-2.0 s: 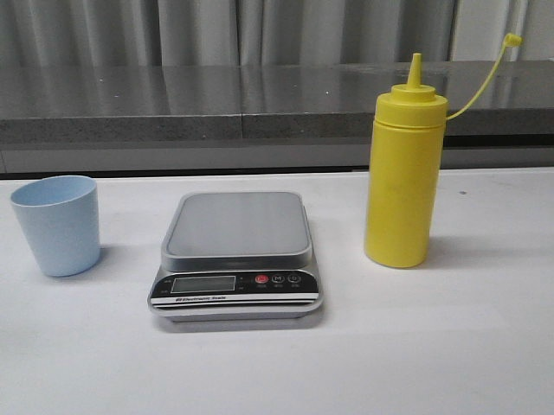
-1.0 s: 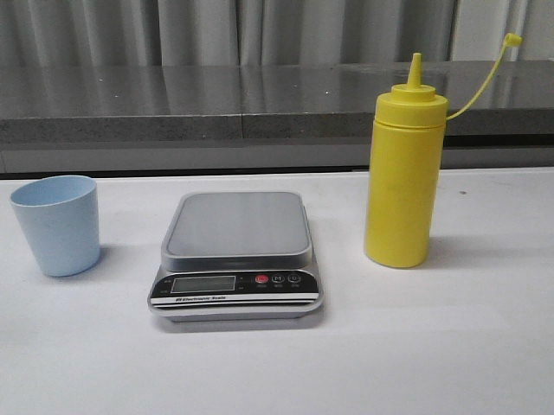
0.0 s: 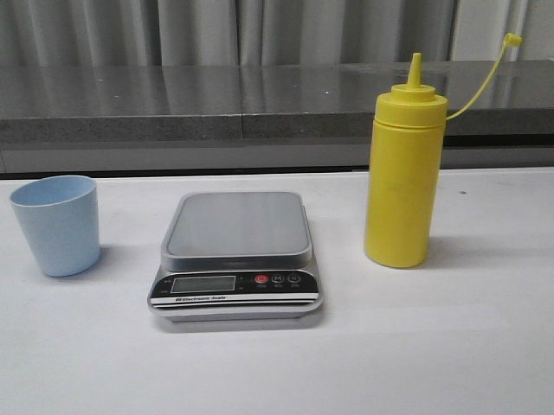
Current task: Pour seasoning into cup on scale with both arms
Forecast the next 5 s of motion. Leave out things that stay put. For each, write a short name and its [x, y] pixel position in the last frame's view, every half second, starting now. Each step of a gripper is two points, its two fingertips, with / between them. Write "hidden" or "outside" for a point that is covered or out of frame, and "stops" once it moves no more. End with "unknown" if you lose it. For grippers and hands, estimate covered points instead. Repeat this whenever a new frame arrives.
light blue cup: [58, 226] [58, 226] [58, 226] [58, 226] [58, 226] [58, 226] [61, 222] [116, 167] [196, 129] [230, 177] [232, 182]
robot's left gripper: outside outside outside outside/[25, 143] [11, 198]/[51, 198] [22, 206]/[51, 206] [35, 206]/[37, 206] [64, 116]/[65, 116] [179, 107]/[180, 107] [212, 159]/[214, 160] [212, 130]/[229, 130]

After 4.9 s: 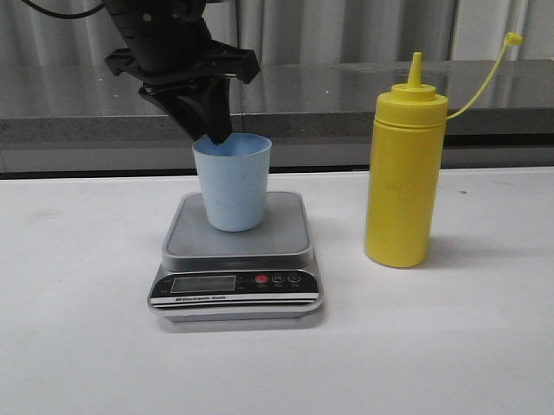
robot's left gripper: [211, 137]/[228, 138] [192, 81]/[201, 81] [108, 37]/[112, 37] outside outside stops
robot's right gripper: outside outside outside outside outside outside outside outside outside [508, 155]/outside [412, 167]/[474, 156]

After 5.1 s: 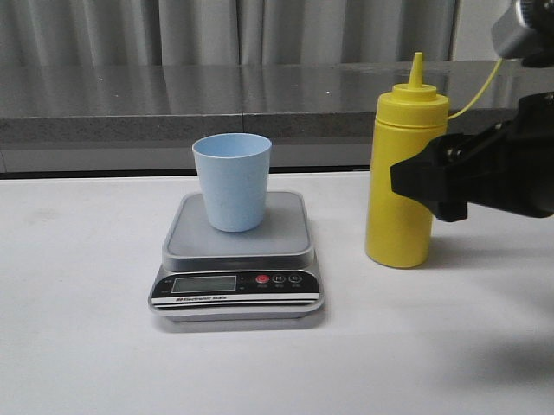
yellow squeeze bottle: [405, 170] [405, 170] [403, 168] [401, 167] [396, 160] [379, 135] [362, 109] [337, 86] [323, 65] [332, 57] [350, 56]
robot's right gripper: [401, 175]/[461, 165] [379, 154]/[437, 154] [356, 164]/[409, 166] [359, 162]/[403, 164] [353, 159]/[396, 154] [331, 164]/[358, 135] [353, 135]/[353, 92] [322, 122]/[305, 78] [320, 89]/[292, 50] [317, 96]/[293, 54] [324, 81]/[340, 38]

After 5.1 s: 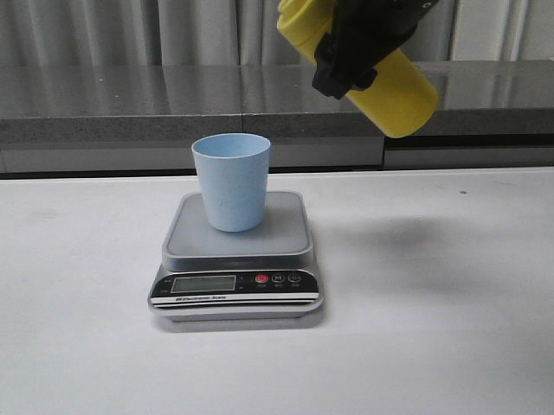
yellow squeeze bottle: [354, 56] [385, 104] [381, 150] [385, 161] [391, 165] [399, 170] stops
robot's right gripper: [325, 82]/[346, 43] [342, 107]/[381, 89] [336, 160]/[374, 149] [343, 162]/[382, 152] [360, 177]/[410, 166] [416, 131]/[470, 123] [524, 98]/[524, 98] outside outside outside outside

